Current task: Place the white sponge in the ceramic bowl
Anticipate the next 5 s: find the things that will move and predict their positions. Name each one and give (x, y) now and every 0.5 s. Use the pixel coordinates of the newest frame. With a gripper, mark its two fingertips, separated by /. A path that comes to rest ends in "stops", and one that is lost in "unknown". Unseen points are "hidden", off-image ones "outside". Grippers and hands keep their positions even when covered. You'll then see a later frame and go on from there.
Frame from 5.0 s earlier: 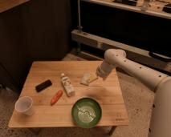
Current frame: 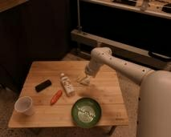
robot's right gripper: (90, 78)/(77, 82) (87, 77)/(74, 81) (87, 73)/(72, 78) (90, 72)/(75, 75) (92, 74)/(76, 75) (94, 75)/(78, 76) (93, 76)/(78, 76) (93, 76)/(79, 76) (92, 76)/(77, 77) (92, 76)/(78, 77) (88, 77)/(83, 77)

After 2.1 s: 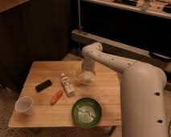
white sponge: (86, 79) (86, 79) (86, 79) (86, 79) (86, 79) (86, 79) (86, 79) (85, 80) (84, 80) (82, 81) (79, 84)
robot's right gripper: (92, 75)/(76, 76) (94, 76)/(79, 76) (93, 76)/(78, 76) (93, 76)/(79, 76) (92, 76)/(77, 77) (90, 77)/(78, 77) (87, 77)/(83, 77) (89, 75)/(85, 75) (87, 76)/(83, 77) (86, 76)/(79, 77) (82, 79)/(75, 80)

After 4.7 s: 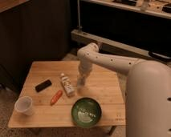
white sponge: (81, 81) (78, 86) (76, 88) (77, 86) (79, 87) (78, 94) (78, 101) (79, 106) (78, 107) (81, 106) (83, 105)
robot's right gripper: (87, 77)/(77, 78) (81, 82)/(75, 83) (78, 83)/(76, 84) (79, 81)/(78, 81) (82, 81)/(81, 81) (80, 89)/(78, 89) (80, 95)/(79, 95) (83, 100)/(78, 100) (82, 101)/(77, 102) (83, 101)/(82, 101) (89, 100)/(81, 101)

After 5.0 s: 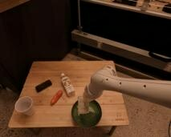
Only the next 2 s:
white sponge: (83, 105) (84, 106) (86, 106) (87, 106) (91, 109)
robot's right gripper: (89, 100)/(81, 101) (88, 101)/(83, 101) (91, 101)/(85, 101) (93, 101)/(84, 102) (98, 101)/(81, 102)

